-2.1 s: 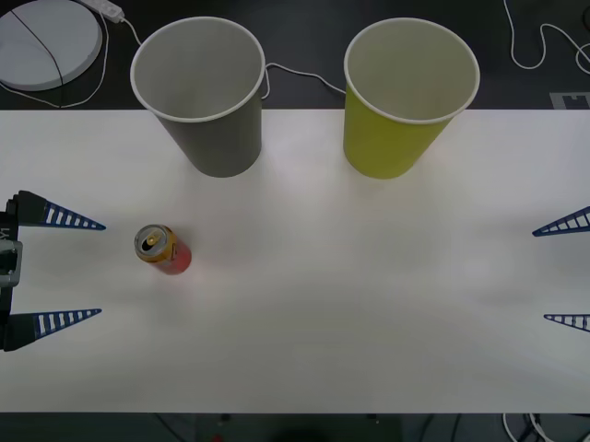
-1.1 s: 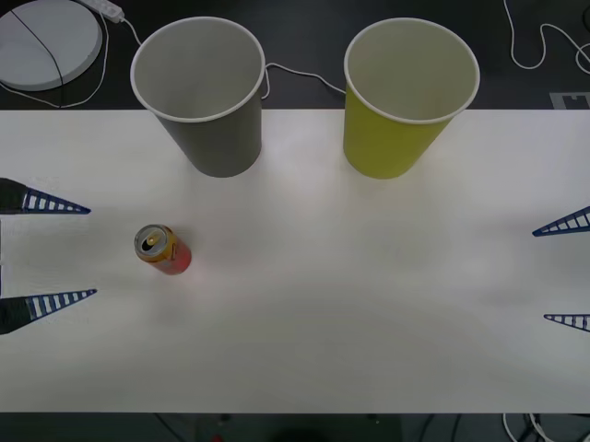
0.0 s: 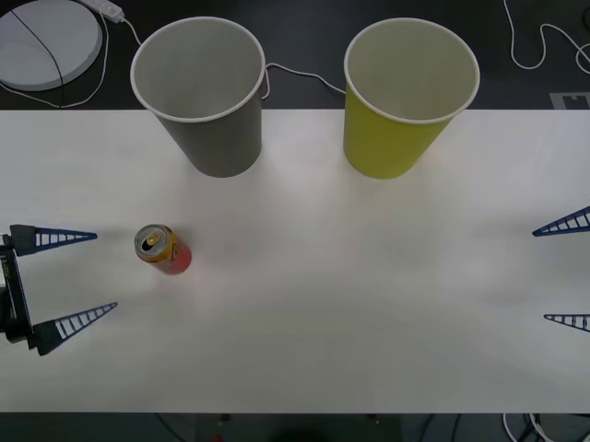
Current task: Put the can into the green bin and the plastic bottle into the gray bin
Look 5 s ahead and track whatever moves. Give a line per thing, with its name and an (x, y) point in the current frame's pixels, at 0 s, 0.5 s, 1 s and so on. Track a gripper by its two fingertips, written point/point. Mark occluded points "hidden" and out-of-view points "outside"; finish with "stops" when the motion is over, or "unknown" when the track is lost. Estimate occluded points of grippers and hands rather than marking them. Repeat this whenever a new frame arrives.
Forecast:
orange and red can: (163, 250) (163, 250) (163, 250) (163, 250) (163, 250) (163, 250) (163, 250) (165, 247) (155, 247) (126, 243) (104, 235)
robot's left gripper: (115, 304)/(98, 240) (124, 295)/(105, 239) (138, 289)/(115, 237) (157, 287)/(133, 238) (175, 280)/(151, 232) (193, 273)/(168, 226) (194, 262)/(174, 226) (187, 249)/(180, 238) (178, 247)/(172, 236) (149, 247)/(144, 235) (131, 243)/(126, 229)

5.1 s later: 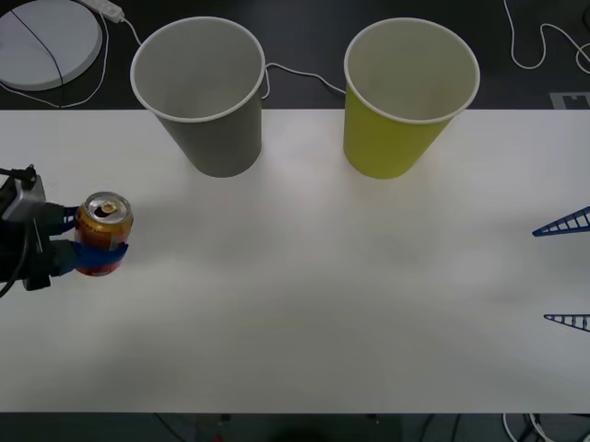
orange and red can: (102, 234) (107, 220) (136, 192) (172, 142) (224, 85) (293, 32) (362, 1) (417, 0) (445, 6) hidden hidden
robot's left gripper: (129, 240)/(124, 227) (132, 231)/(128, 215) (161, 204)/(156, 187) (198, 157)/(192, 142) (247, 100)/(240, 86) (309, 49)/(301, 35) (383, 1)/outside (436, 4)/outside (465, 12)/(453, 0) (474, 25)/outside (450, 22)/outside

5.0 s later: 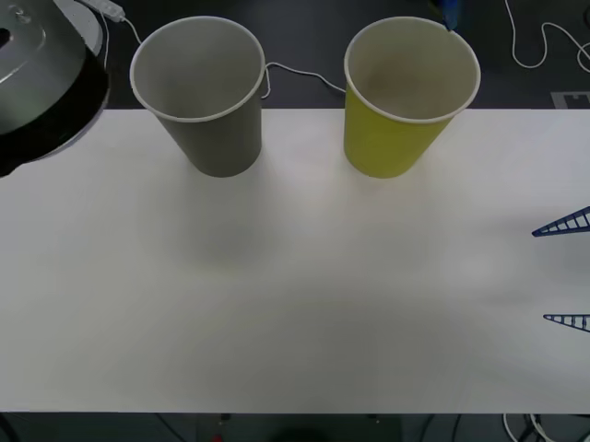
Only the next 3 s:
robot's left gripper: (450, 22)/outside (361, 55)/(333, 0) (264, 106)/(250, 41) (201, 173)/(195, 101) (170, 234)/(172, 157) (147, 267)/(154, 191) (127, 285)/(136, 212)

